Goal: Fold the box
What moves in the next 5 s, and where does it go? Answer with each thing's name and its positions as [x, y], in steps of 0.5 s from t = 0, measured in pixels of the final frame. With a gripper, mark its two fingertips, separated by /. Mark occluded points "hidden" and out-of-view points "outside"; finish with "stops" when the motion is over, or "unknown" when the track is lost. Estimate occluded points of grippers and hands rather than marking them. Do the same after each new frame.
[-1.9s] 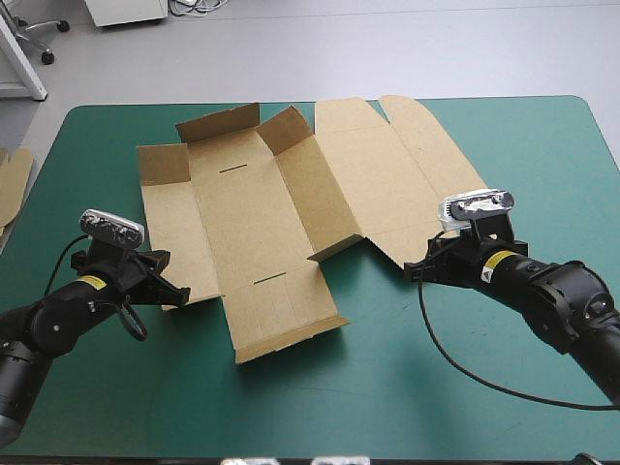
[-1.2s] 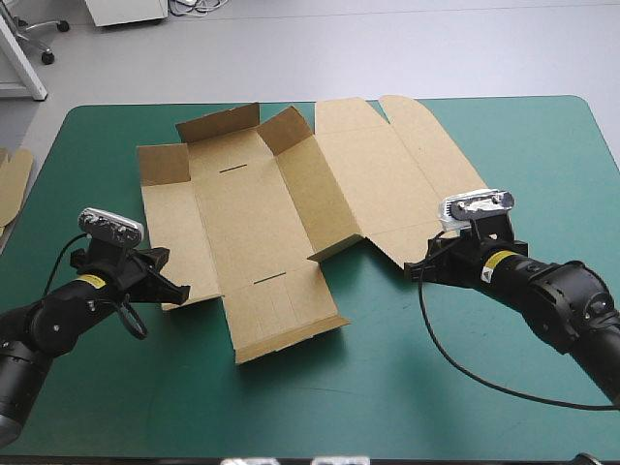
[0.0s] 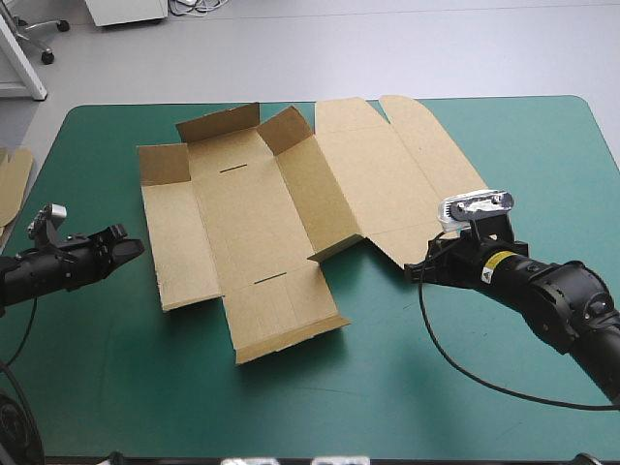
brown cardboard box: [306, 215] [306, 215] [306, 215] [307, 215] [309, 213] [311, 219] [311, 237] [307, 261] [303, 285] [328, 294] [337, 304]
left gripper: [141, 243]/[144, 250] [156, 250]/[144, 269] [174, 256]/[155, 282] [195, 258]/[183, 277] [200, 257]/[196, 264] [189, 256]/[187, 260] [184, 251]/[181, 255] [186, 227]/[183, 227] [189, 202]/[186, 200] [226, 205]/[222, 201] [247, 211]/[243, 207]
right gripper: [433, 260]/[439, 256] [434, 263]/[440, 259] [435, 266]/[441, 262] [435, 267]/[441, 264] stops

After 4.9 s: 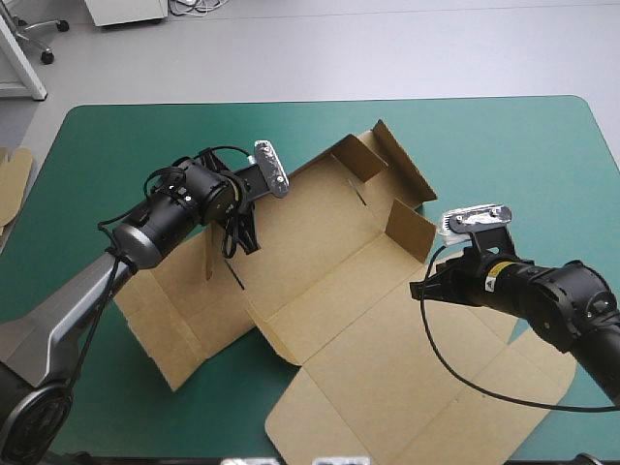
brown cardboard box: [339, 306] [332, 296] [315, 302] [303, 310] [311, 318] stops
right gripper: [437, 273]/[443, 269] [434, 267]/[439, 263] [429, 260]/[435, 257] [424, 236]/[430, 232] [420, 167]/[426, 162] [419, 143]/[423, 137] [413, 147]/[418, 138] [431, 148]/[434, 142] [429, 164]/[432, 159] [424, 183]/[426, 178] [417, 201]/[418, 197]

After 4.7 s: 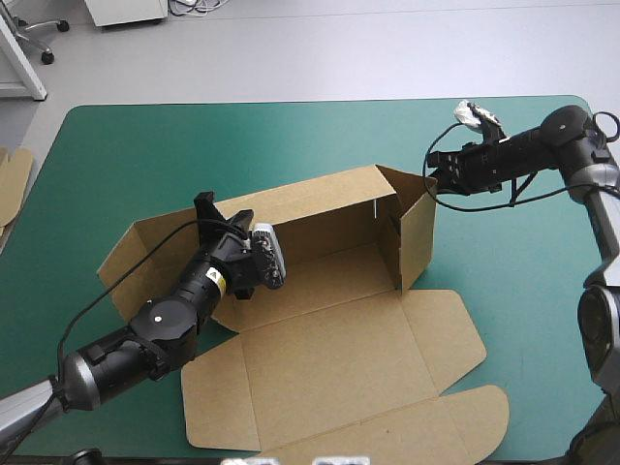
brown cardboard box: [311, 318] [310, 318] [309, 318] [308, 319] [308, 318] [307, 317] [308, 315] [308, 314] [309, 311] [307, 305] [306, 298]
left gripper: [251, 220]/[249, 211] [251, 220]/[249, 211] [252, 220]/[250, 211] [252, 220]/[250, 211] [251, 220]/[249, 212] [250, 221]/[248, 212] [251, 219]/[249, 210] [251, 216]/[249, 208] [252, 214]/[250, 205] [249, 206]/[247, 196] [246, 198]/[245, 189]
right gripper: [422, 189]/[424, 184] [414, 207]/[416, 202] [406, 225]/[407, 221] [398, 240]/[398, 235] [389, 244]/[389, 238] [380, 247]/[380, 242] [376, 245]/[375, 235] [372, 241]/[371, 226] [368, 237]/[367, 218] [363, 232]/[363, 212] [357, 225]/[360, 206]

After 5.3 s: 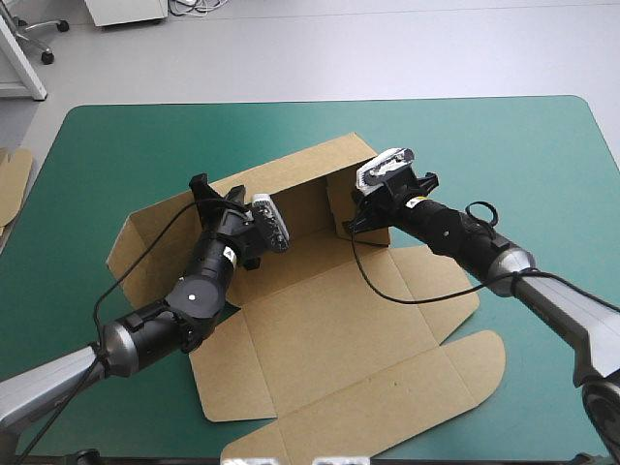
brown cardboard box: [309, 292] [308, 291] [307, 290] [305, 291] [302, 292] [300, 293] [305, 300] [330, 317] [336, 324] stops
left gripper: [243, 197]/[241, 187] [244, 197]/[241, 187] [244, 197]/[241, 188] [239, 201]/[248, 206] [235, 205]/[255, 225] [221, 206]/[253, 237] [85, 166]/[122, 174] [61, 183]/[90, 187] [71, 189]/[93, 195] stops
right gripper: [349, 215]/[357, 198] [352, 215]/[364, 200] [355, 215]/[370, 202] [355, 215]/[367, 204] [355, 215]/[365, 205] [354, 215]/[362, 207] [360, 218]/[368, 211] [391, 227]/[399, 221] [417, 232]/[425, 229] [411, 222]/[419, 219] [404, 212]/[413, 209]

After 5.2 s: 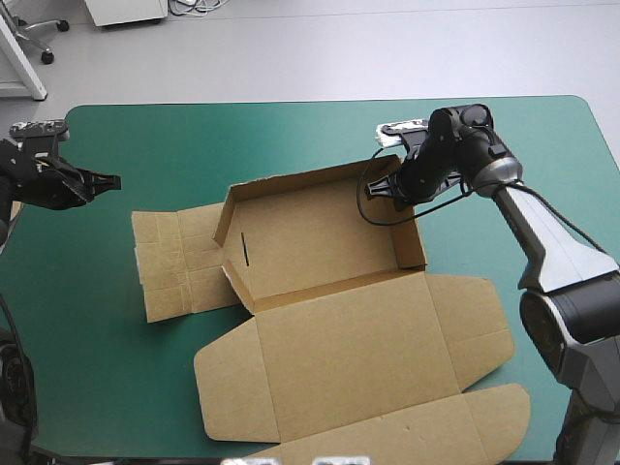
brown cardboard box: [336, 314] [336, 308] [336, 307] [335, 308] [335, 308] [335, 308] [335, 308] [335, 308] [341, 308] [353, 276] [365, 243]
left gripper: [73, 190]/[95, 196] [73, 190]/[95, 196] [74, 189]/[97, 195] [77, 188]/[99, 195] [77, 189]/[100, 195] [77, 189]/[100, 196] [77, 190]/[100, 197] [77, 190]/[100, 197] [77, 190]/[100, 197] [97, 193]/[112, 200] [117, 197]/[125, 203]
right gripper: [397, 207]/[407, 204] [390, 200]/[402, 197] [384, 191]/[400, 187] [377, 180]/[399, 176] [379, 188]/[402, 182] [383, 199]/[406, 194] [385, 213]/[408, 207] [385, 220]/[407, 213] [397, 217]/[405, 214] [428, 185]/[436, 182] [458, 153]/[467, 150]

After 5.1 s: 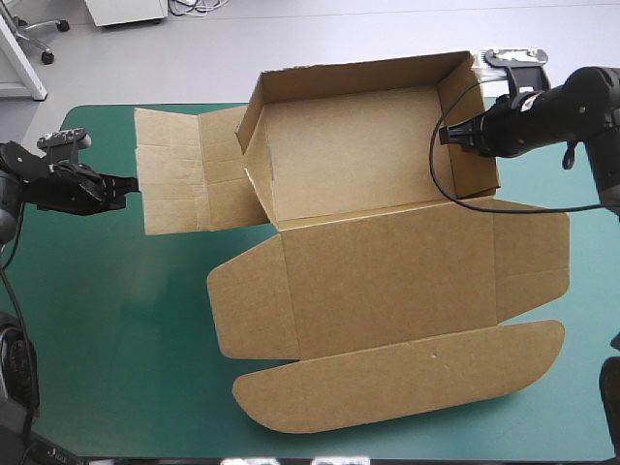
brown cardboard box: [367, 237] [355, 238] [344, 240] [362, 258] [365, 259] [367, 259] [361, 264] [354, 267] [344, 264] [344, 266] [337, 267]
left gripper: [120, 198]/[127, 203] [162, 196]/[165, 202] [203, 194]/[203, 200] [244, 173]/[244, 179] [250, 166]/[250, 172] [257, 158]/[257, 165] [263, 153]/[257, 167] [262, 156]/[256, 169] [258, 163]/[249, 175] [271, 176]/[253, 182] [269, 182]/[245, 185]
right gripper: [464, 147]/[473, 144] [457, 146]/[466, 143] [450, 146]/[460, 143] [437, 164]/[446, 161] [437, 166]/[446, 163] [438, 168]/[447, 165] [431, 172]/[440, 169] [424, 174]/[433, 171] [413, 173]/[421, 170] [408, 175]/[417, 172] [404, 177]/[413, 174]

